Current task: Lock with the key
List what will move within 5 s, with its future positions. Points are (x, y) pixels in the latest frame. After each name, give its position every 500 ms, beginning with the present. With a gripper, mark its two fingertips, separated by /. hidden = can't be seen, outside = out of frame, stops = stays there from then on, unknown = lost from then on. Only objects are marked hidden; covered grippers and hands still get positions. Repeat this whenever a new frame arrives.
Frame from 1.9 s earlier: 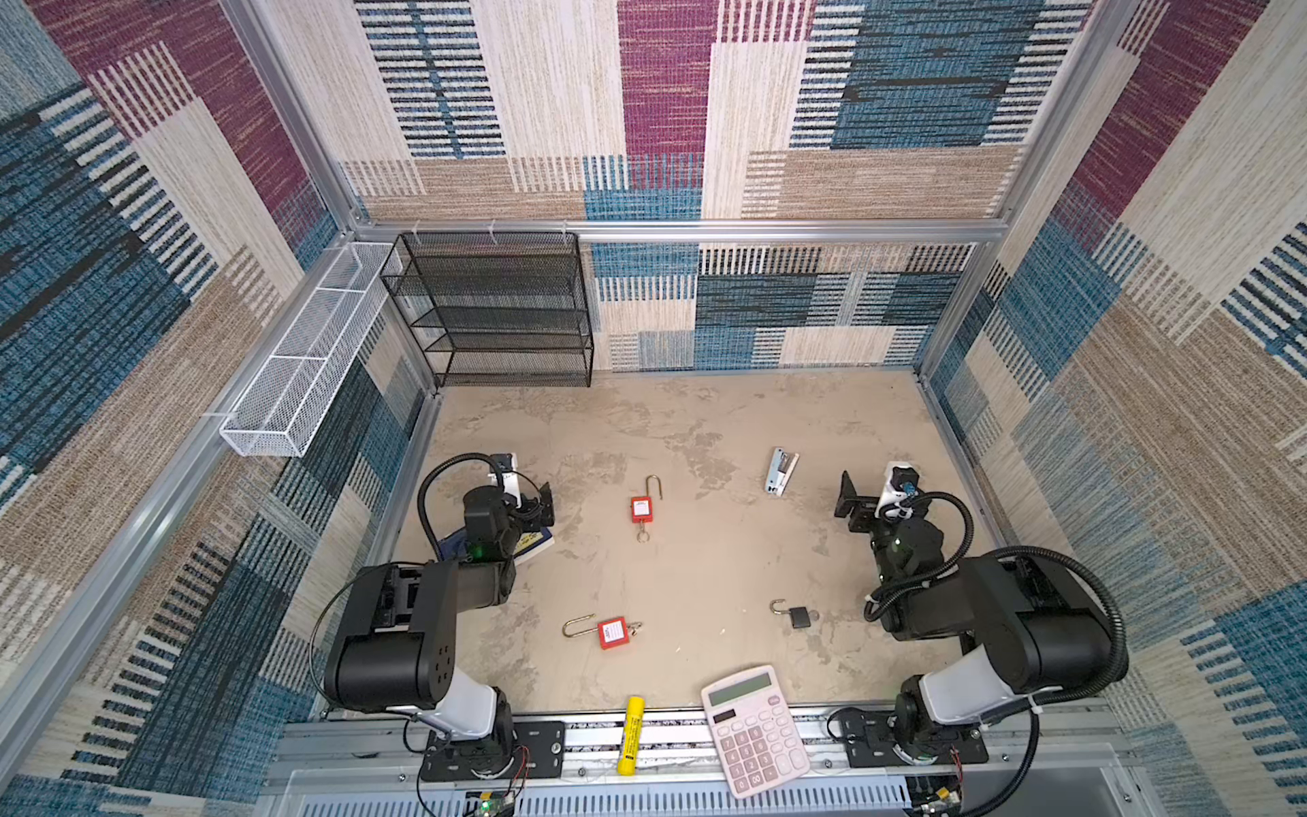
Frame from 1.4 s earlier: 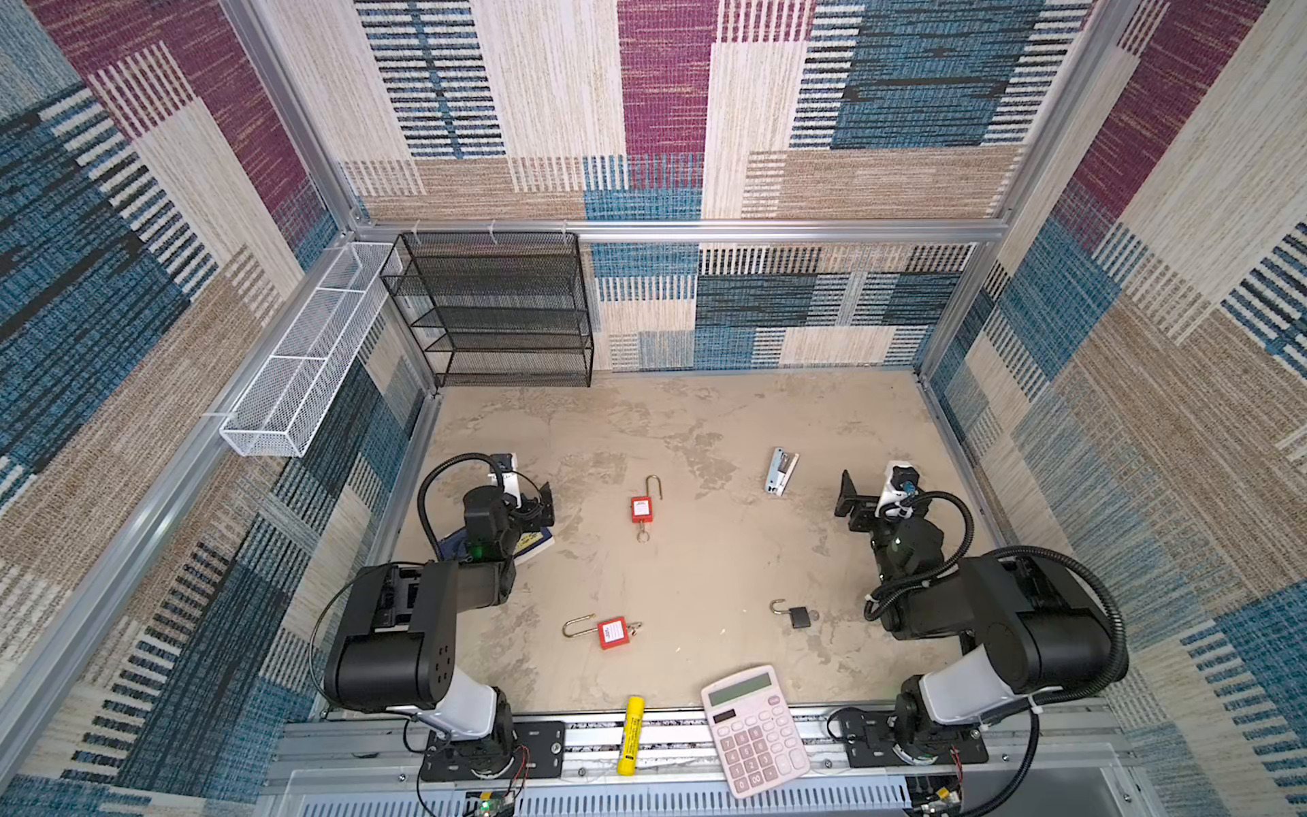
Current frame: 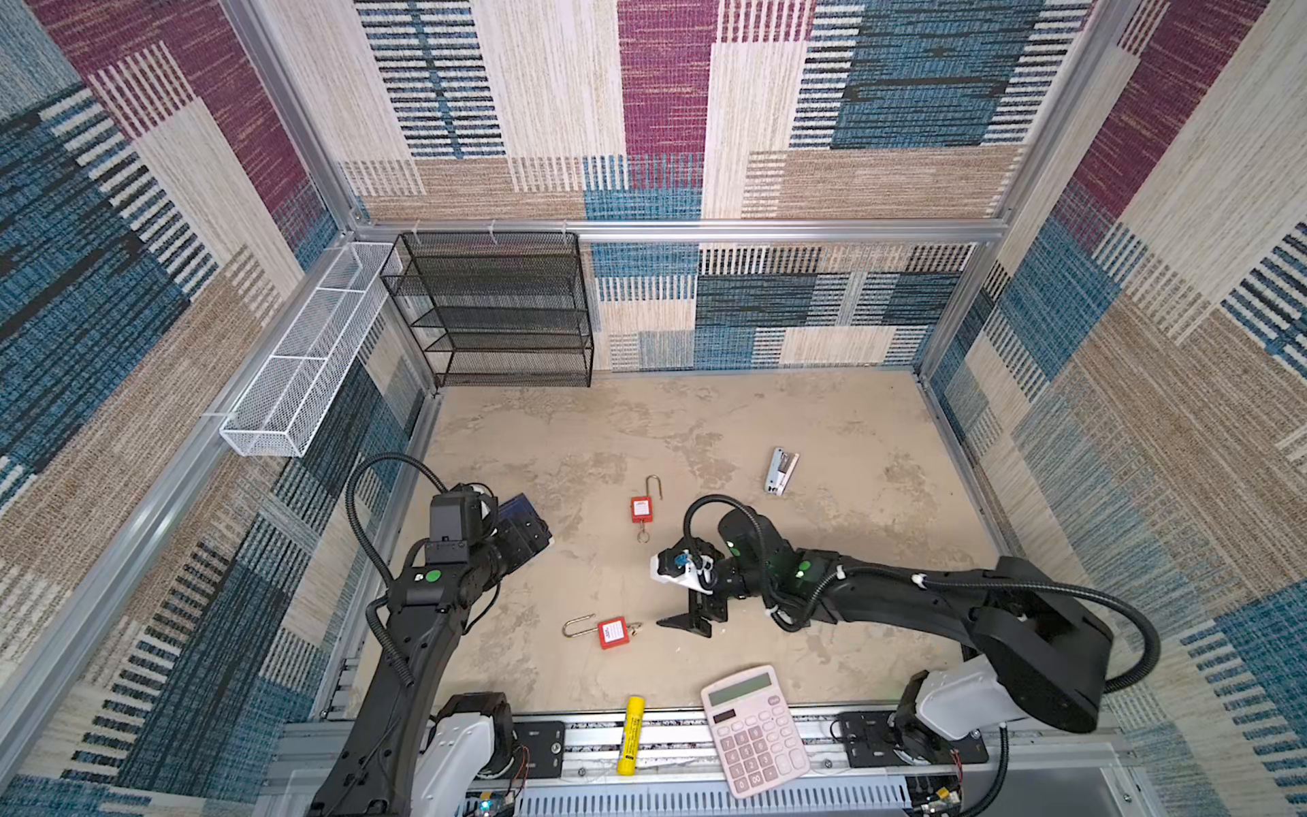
red padlock: (604, 631) (604, 631) (603, 631) (602, 629) (621, 568) (651, 506) (664, 484) (666, 479) (671, 470) (675, 460) (671, 453)
small metal key: (635, 627) (635, 627) (633, 627) hidden hidden hidden hidden hidden hidden (701, 464) (699, 460)
robot's left gripper: (508, 554)/(544, 526) (522, 579)/(554, 548) (528, 590)/(558, 557) (533, 595)/(562, 563) (544, 557)/(568, 527) (612, 511)/(635, 490) (645, 494)/(667, 478) (656, 484)/(672, 472) (651, 484)/(670, 470) (666, 470)/(681, 455) (670, 453)/(676, 446)
robot's right gripper: (657, 623)/(659, 564) (630, 645)/(624, 597) (621, 644)/(615, 606) (620, 641)/(615, 618) (630, 593)/(629, 569) (662, 516)/(668, 493) (671, 498)/(678, 473) (666, 492)/(672, 467) (676, 490)/(682, 466) (676, 472)/(683, 448) (674, 468)/(680, 443)

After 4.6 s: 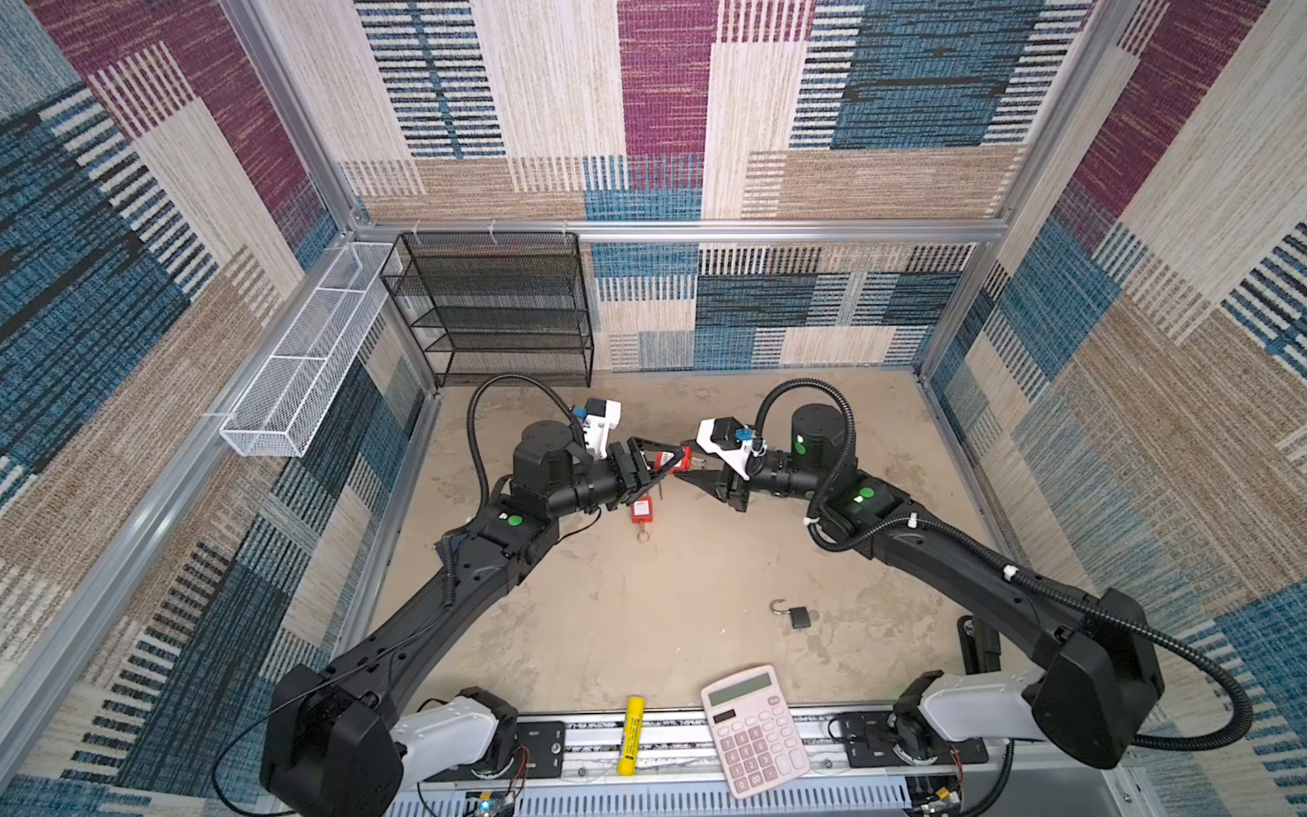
red padlock: (674, 458) (670, 451) (672, 449) (674, 408) (685, 384) (687, 378) (687, 378) (688, 378) (690, 380) (699, 380) (702, 382)
small metal key: (700, 462) (698, 460) (703, 460) (709, 417) (724, 392) (725, 386) (726, 386) (727, 386) (729, 388) (739, 386) (743, 388)
robot's left gripper: (668, 467)/(682, 452) (670, 448)/(673, 445) (671, 444)/(675, 441) (671, 401)/(674, 402) (692, 373)/(693, 378) (690, 371)/(691, 376) (690, 369)/(692, 374) (692, 371)/(694, 376) (689, 370)/(693, 382) (668, 379)/(675, 395) (655, 373)/(662, 386)
robot's right gripper: (675, 471)/(682, 446) (674, 468)/(681, 443) (683, 475)/(701, 418) (724, 410)/(746, 367) (718, 390)/(725, 364) (713, 390)/(712, 373) (705, 390)/(703, 378) (698, 388)/(697, 382) (701, 390)/(699, 383) (713, 386)/(712, 379) (714, 389)/(713, 382)

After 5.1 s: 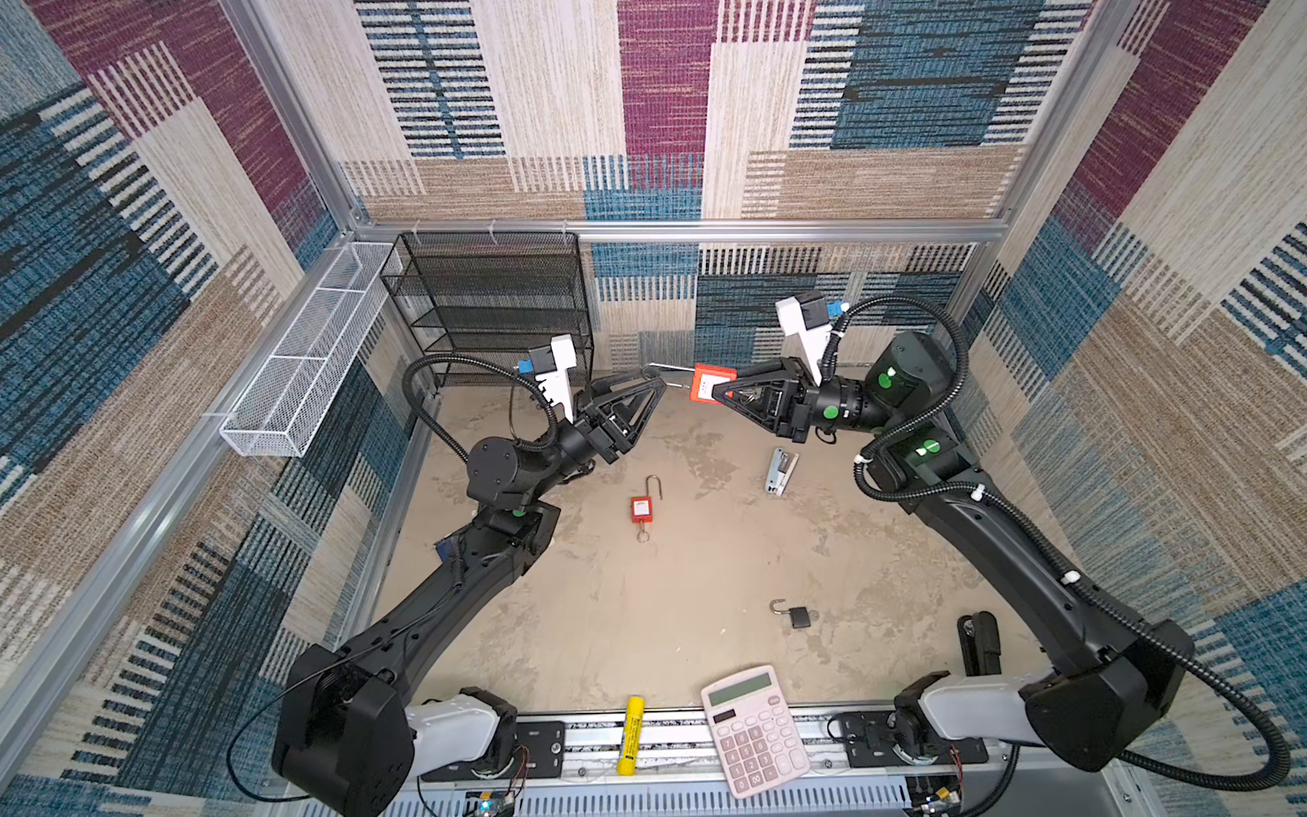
small metal key: (743, 388) (745, 388) (744, 386) (742, 383) (739, 382) (738, 381) (736, 378) (730, 378) stops
robot's left gripper: (655, 370)/(661, 382) (656, 369)/(656, 370) (655, 370)/(656, 370) (665, 370)/(665, 370) (668, 367)/(668, 368) (666, 369)/(666, 370) (671, 372)/(676, 383) (677, 374)/(682, 385) stops
robot's right gripper: (714, 389)/(713, 383) (717, 388)/(716, 381) (712, 387)/(711, 380) (711, 386)/(709, 379) (710, 383)/(708, 377) (709, 382)/(707, 376) (708, 377)/(706, 371) (698, 381)/(697, 376) (688, 382)/(686, 376) (689, 382)/(687, 375) (702, 398)/(695, 375)

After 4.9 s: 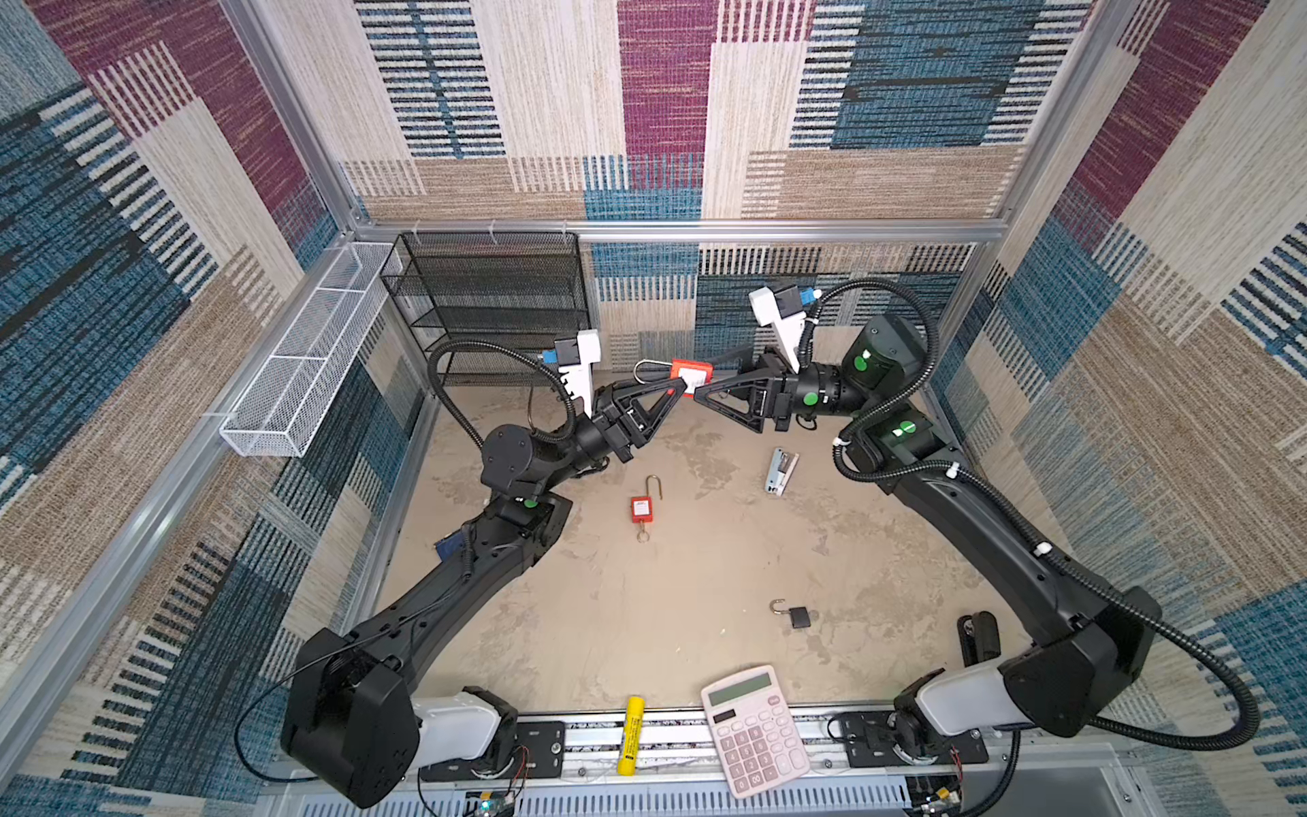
red padlock: (682, 376) (688, 370) (689, 369) (690, 370) (692, 368) (692, 368) (694, 371) (698, 377) (688, 370) (635, 357) (632, 427)
small metal key: (719, 382) (726, 378) (729, 377) (731, 378) (733, 376) (733, 376) (735, 379) (737, 383) (735, 379) (738, 375) (743, 396)
robot's left gripper: (681, 378)/(683, 382) (687, 365)/(688, 372) (687, 369)/(688, 377) (689, 370)/(690, 377) (690, 368)/(691, 376) (690, 366)/(690, 374) (690, 366)/(690, 373) (693, 374)/(693, 380) (688, 370)/(688, 376) (627, 350)/(629, 354) (627, 435)/(632, 439)
robot's right gripper: (696, 393)/(690, 371) (719, 394)/(707, 372) (720, 388)/(707, 371) (728, 382)/(717, 370) (724, 378)/(718, 371) (723, 377)/(719, 372) (724, 376)/(723, 374) (735, 380)/(735, 377) (743, 383)/(743, 380) (752, 377)/(752, 374) (751, 399)/(753, 397)

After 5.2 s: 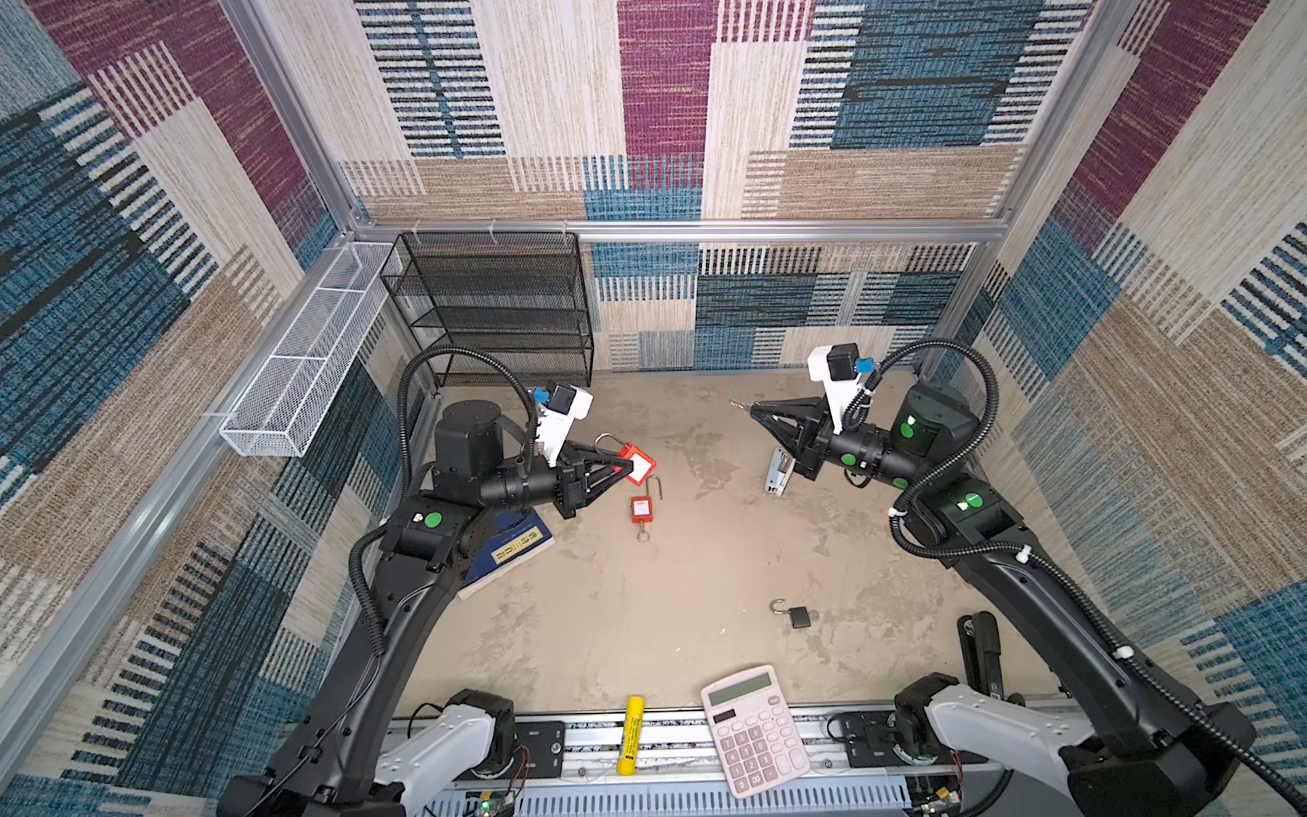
red padlock: (631, 460) (628, 503) (630, 551) (636, 577) (640, 586) stops
robot's left gripper: (626, 461)/(631, 465) (622, 503)/(627, 507) (625, 553)/(630, 557) (635, 578)/(639, 582) (639, 588)/(643, 592) (646, 594)/(650, 597) (644, 591)/(649, 595) (637, 577)/(646, 586) (632, 573)/(643, 582) (626, 578)/(645, 585) (623, 589)/(645, 595)

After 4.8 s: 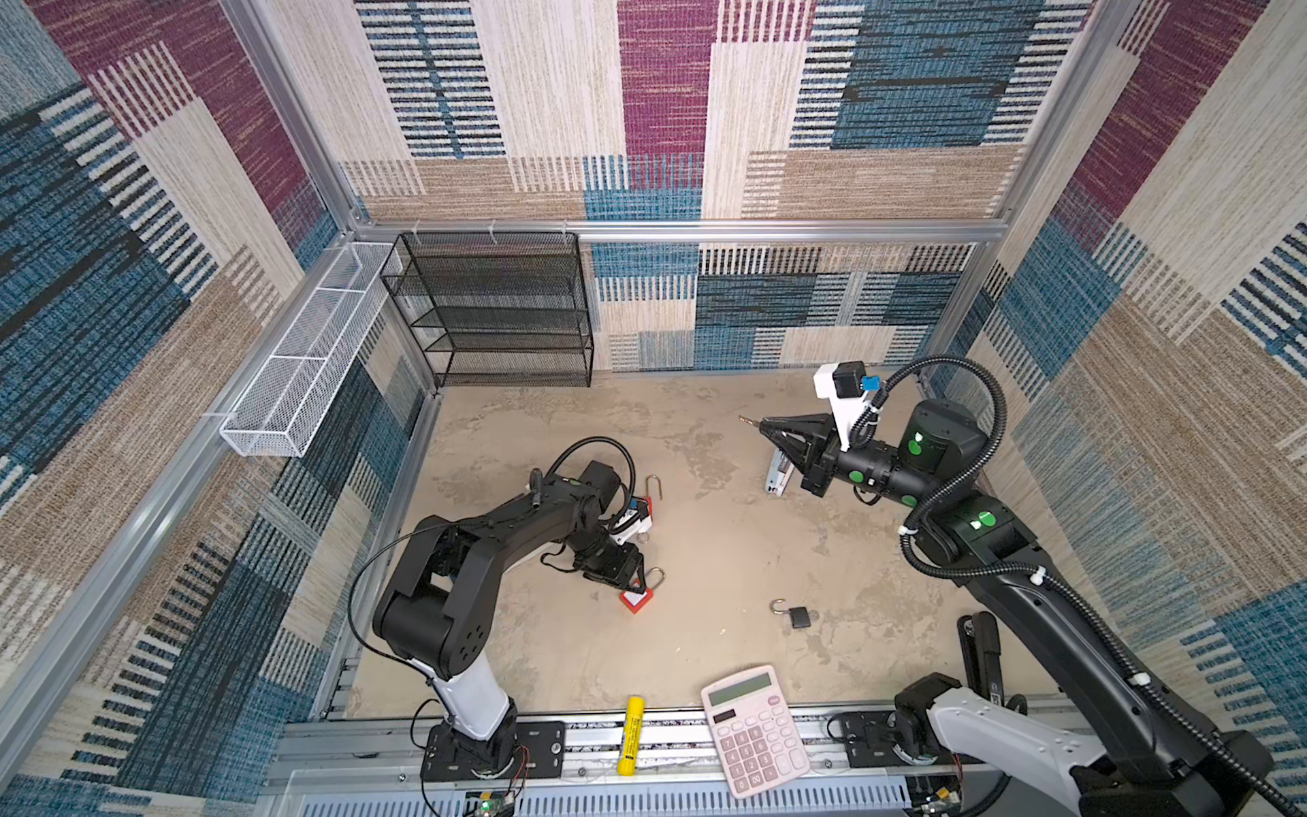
robot's left gripper: (623, 585)/(644, 592) (625, 596)/(648, 601) (631, 606)/(656, 611) (637, 610)/(663, 615) (620, 566)/(648, 571) (576, 532)/(606, 528) (565, 533)/(595, 527) stops
robot's right gripper: (760, 426)/(762, 424) (759, 427)/(761, 424) (758, 427)/(760, 424) (759, 428)/(761, 425) (748, 445)/(750, 444) (703, 515)/(706, 513) (697, 560)/(698, 558) (681, 589)/(682, 586) stops

